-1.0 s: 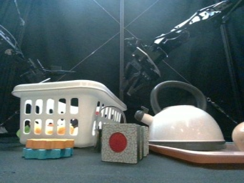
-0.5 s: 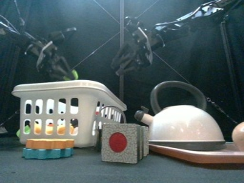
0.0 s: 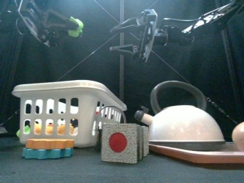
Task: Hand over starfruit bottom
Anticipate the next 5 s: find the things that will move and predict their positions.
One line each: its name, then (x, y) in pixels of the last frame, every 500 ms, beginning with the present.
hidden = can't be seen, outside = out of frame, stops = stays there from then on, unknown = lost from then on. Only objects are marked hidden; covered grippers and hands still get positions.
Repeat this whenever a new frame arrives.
green toy starfruit piece: (75, 27) (90, 22) (98, 24) (107, 26) (109, 25) (112, 28) (112, 29) (112, 29) (112, 29) (112, 30) (110, 31)
robot's left gripper: (70, 31) (84, 26) (93, 28) (100, 28) (103, 29) (105, 31) (105, 32) (105, 32) (105, 32) (105, 32) (102, 31)
robot's right gripper: (121, 40) (120, 33) (119, 31) (118, 32) (119, 31) (118, 30) (118, 31) (118, 33) stops

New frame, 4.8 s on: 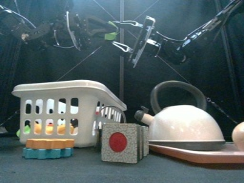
green toy starfruit piece: (111, 31) (109, 31) (108, 33) (107, 35) (107, 33) (108, 34) (109, 36) stops
robot's left gripper: (104, 33) (100, 32) (100, 34) (100, 35) (100, 36) (100, 36) (102, 40) stops
robot's right gripper: (118, 35) (118, 35) (116, 36) (114, 39) (113, 43) (114, 42) stops

